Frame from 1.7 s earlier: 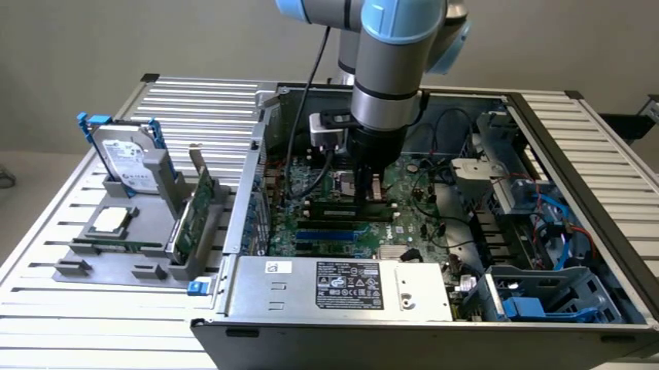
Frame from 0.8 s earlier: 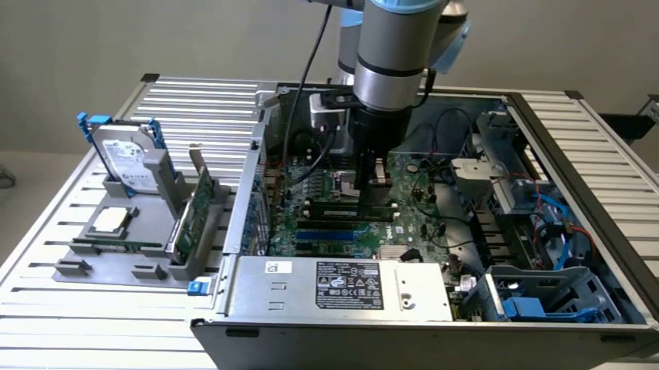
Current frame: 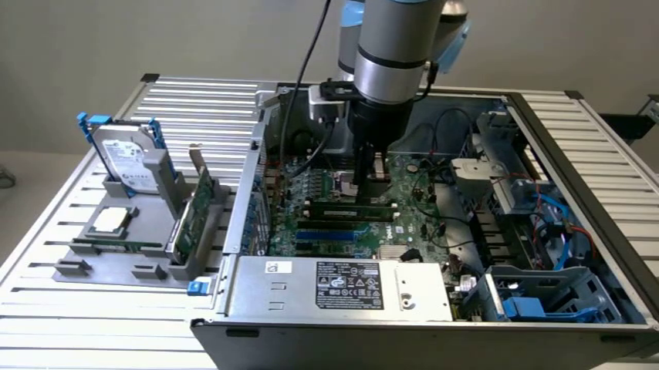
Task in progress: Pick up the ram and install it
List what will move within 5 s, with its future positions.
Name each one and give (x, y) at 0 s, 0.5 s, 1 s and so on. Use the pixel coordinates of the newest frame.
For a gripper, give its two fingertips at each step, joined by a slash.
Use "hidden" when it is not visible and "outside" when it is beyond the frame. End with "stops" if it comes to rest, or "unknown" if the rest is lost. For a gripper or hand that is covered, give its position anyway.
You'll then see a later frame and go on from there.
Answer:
gripper: (357, 185)/(360, 204) (357, 188)/(358, 200) (358, 191)/(358, 192) stops

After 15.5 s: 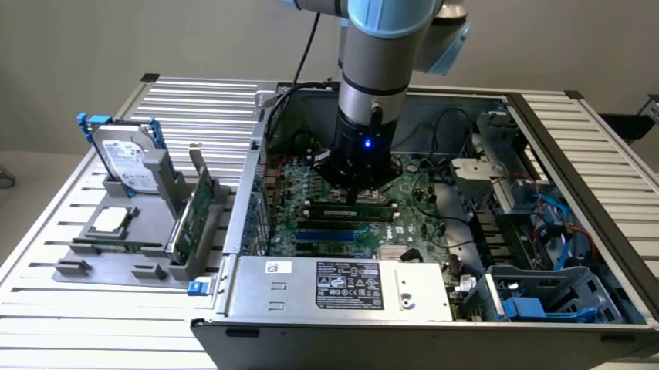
gripper: (348, 202)/(348, 202) (348, 202)/(348, 202) (348, 203)/(347, 203) (347, 204)/(347, 204) (347, 206)/(347, 206) (347, 207)/(347, 207) (347, 204)/(347, 204) (349, 199)/(349, 199) (359, 199)/(358, 199) (364, 199)/(364, 199) (365, 201)/(365, 201)

